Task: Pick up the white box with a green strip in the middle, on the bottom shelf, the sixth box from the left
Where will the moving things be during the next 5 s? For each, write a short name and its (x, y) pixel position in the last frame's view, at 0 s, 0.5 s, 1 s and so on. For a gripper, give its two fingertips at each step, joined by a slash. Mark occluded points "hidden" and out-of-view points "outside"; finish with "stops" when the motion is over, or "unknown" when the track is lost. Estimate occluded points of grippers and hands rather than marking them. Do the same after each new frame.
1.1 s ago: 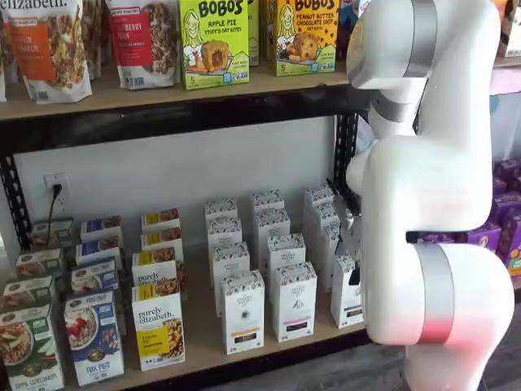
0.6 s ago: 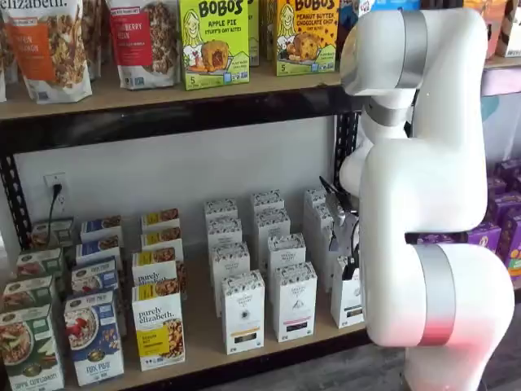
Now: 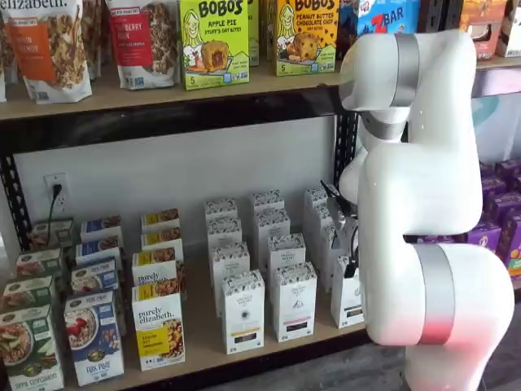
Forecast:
white box with green strip: (354, 290) (354, 290) (354, 290) (354, 290) (354, 290) (354, 290) (354, 290) (353, 291) (354, 303) (352, 305) (357, 305)
robot gripper: (348, 277)/(382, 271) (350, 279)/(383, 273) (353, 281)/(385, 275) (355, 284)/(385, 278) (355, 284)/(384, 279) (355, 282)/(382, 278) (356, 281)/(379, 277) (355, 282)/(377, 278) (357, 293)/(379, 289) (356, 296)/(380, 292) (362, 295)/(386, 291)

